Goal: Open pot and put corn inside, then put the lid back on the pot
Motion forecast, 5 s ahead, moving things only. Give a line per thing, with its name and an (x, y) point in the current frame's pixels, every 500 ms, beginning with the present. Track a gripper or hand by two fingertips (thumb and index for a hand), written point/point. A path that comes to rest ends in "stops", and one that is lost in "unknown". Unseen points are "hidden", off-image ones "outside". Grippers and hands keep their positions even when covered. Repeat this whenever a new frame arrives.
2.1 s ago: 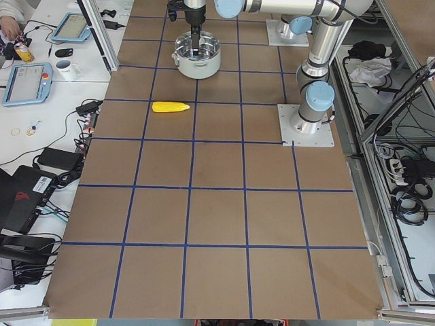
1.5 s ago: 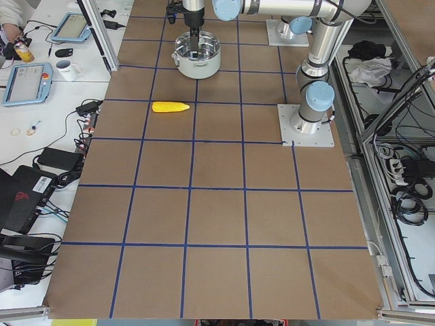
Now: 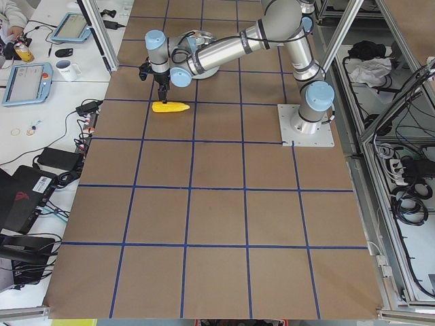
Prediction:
yellow corn cob: (170, 107) (170, 107) (170, 107) (170, 106) (169, 100) (168, 94) (172, 80) (177, 65) (189, 50) (197, 41) (197, 47)
human hand: (10, 33)/(10, 39) (14, 36)/(13, 40) (18, 38)/(15, 41) outside outside outside outside outside outside outside outside
robot's left gripper: (165, 103)/(168, 91) (163, 109)/(167, 97) (163, 112)/(166, 100) (163, 115)/(166, 102) (162, 111)/(164, 104) (159, 101)/(161, 95) (163, 86)/(164, 81) (169, 69)/(169, 64) (182, 50)/(182, 45) (191, 45)/(191, 40) (193, 48)/(194, 43)
robot's right gripper: outside outside outside (195, 23)/(198, 13) (191, 40)/(195, 30) (195, 44)/(198, 35) (196, 42)/(198, 37) (194, 28)/(196, 23) outside outside outside

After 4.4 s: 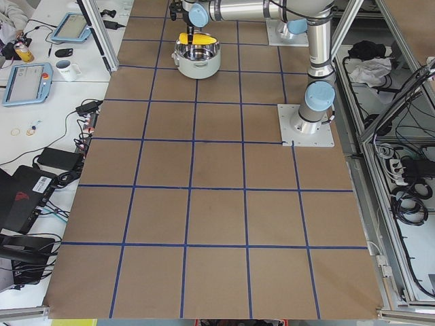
yellow corn cob: (197, 39) (197, 45) (197, 51) (197, 55) stops
robot's left gripper: (189, 45)/(189, 40) (193, 47)/(193, 43) (193, 50)/(194, 40) (191, 50)/(194, 40) (182, 55)/(183, 43) (186, 50)/(185, 37) (187, 47)/(187, 34) (185, 52)/(186, 38) stops
robot's right gripper: outside outside outside outside outside (201, 5)/outside (194, 32)/(196, 27) (195, 38)/(196, 32) (197, 40)/(198, 35) stops

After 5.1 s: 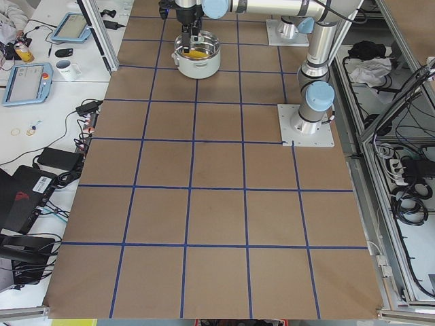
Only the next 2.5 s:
robot's right gripper: (195, 41)/(197, 36) (195, 41)/(196, 36) (195, 42)/(196, 36) (195, 42)/(196, 37) (194, 29)/(197, 20) outside

